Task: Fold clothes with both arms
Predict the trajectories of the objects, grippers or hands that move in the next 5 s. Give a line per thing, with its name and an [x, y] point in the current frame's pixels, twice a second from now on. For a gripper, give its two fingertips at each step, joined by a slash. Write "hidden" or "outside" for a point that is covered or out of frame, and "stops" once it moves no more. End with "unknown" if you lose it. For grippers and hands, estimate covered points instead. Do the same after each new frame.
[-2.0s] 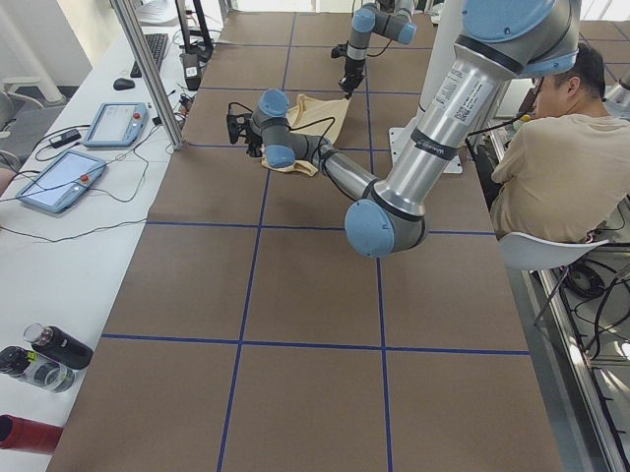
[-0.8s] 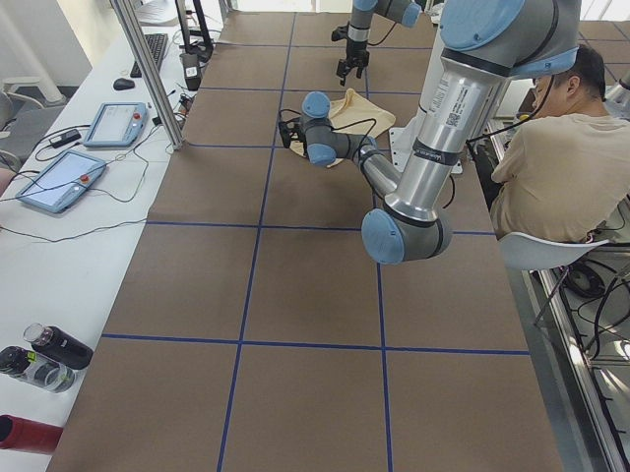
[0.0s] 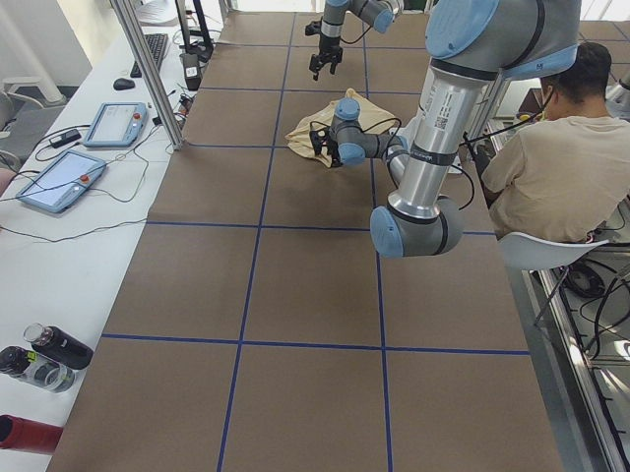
pale yellow shirt: [342, 126] [342, 126] [342, 126] [334, 132] [318, 145] [301, 157] stops
robot's left gripper: [332, 166]/[329, 154] [333, 167]/[329, 156] [332, 166]/[330, 159] [322, 163]/[322, 163] [281, 168]/[281, 168] [240, 165]/[241, 164] [242, 168]/[243, 156] stops
robot's right gripper: [316, 80]/[331, 74] [316, 81]/[331, 74] [316, 81]/[332, 75] [318, 84]/[333, 77] [318, 84]/[333, 77] [318, 88]/[333, 81] [327, 107]/[342, 103] [334, 124]/[352, 124] [332, 135]/[348, 136] [334, 139]/[348, 140] [336, 139]/[349, 139]

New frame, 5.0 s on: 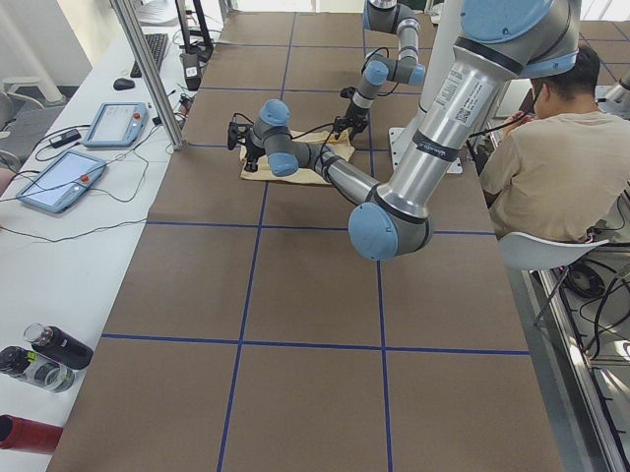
robot's left gripper: [246, 170]/[247, 158] [246, 169]/[247, 158] [246, 168]/[247, 156] [246, 167]/[247, 156] [247, 167]/[247, 155] [247, 167]/[248, 155] [247, 166]/[248, 154] [248, 164]/[249, 152] [248, 163]/[249, 151] [272, 155]/[271, 143] [329, 158]/[323, 147]
robot's right gripper: [336, 139]/[349, 139] [338, 139]/[351, 139] [340, 140]/[351, 140] [340, 141]/[351, 141] [339, 139]/[343, 139] [342, 139]/[342, 139] [344, 136]/[345, 136] [345, 133]/[346, 133] [346, 130]/[347, 130] [350, 123]/[350, 123] [352, 124]/[353, 124]

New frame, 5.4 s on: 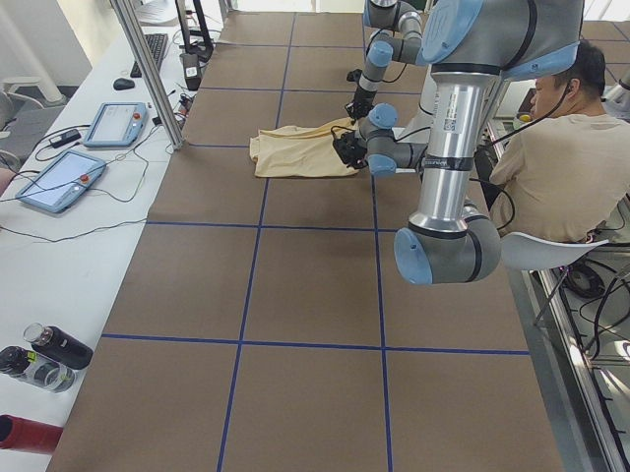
pale yellow shirt: [306, 150] [306, 150] [307, 150] [311, 149] [314, 148] [311, 149] [303, 151] [296, 152] [289, 153] stops
robot's left gripper: [356, 168]/[350, 158] [360, 170]/[353, 160] [360, 173]/[354, 163] [357, 167]/[357, 166] [364, 148]/[364, 148] [349, 132]/[348, 132] [307, 138]/[307, 138] [277, 152]/[276, 152] [246, 169]/[241, 160] [234, 172]/[228, 155] [230, 186]/[233, 165]
robot's right gripper: [353, 125]/[354, 124] [353, 125]/[354, 124] [353, 124]/[354, 124] [353, 124]/[354, 124] [354, 115]/[355, 115] [337, 103]/[338, 103] [304, 111]/[305, 111] [283, 120]/[284, 120] [249, 121]/[259, 119] [235, 107]/[255, 105] [242, 82]/[257, 76]

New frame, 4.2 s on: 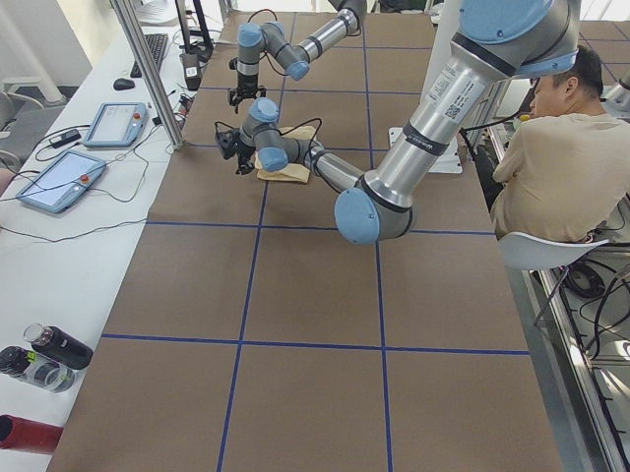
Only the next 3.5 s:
robot's left gripper: [239, 173]/[232, 157] [233, 173]/[230, 156] [225, 200]/[233, 177] [214, 257]/[233, 234] [230, 306]/[250, 278] [239, 315]/[258, 286] [246, 320]/[264, 290] [243, 313]/[263, 284]
robot's right gripper: [239, 114]/[256, 112] [236, 101]/[255, 97] [245, 69]/[258, 62] [271, 30]/[277, 20] [302, 11]/[305, 1] [311, 11]/[313, 2] [315, 13]/[316, 5] [322, 17]/[322, 9]

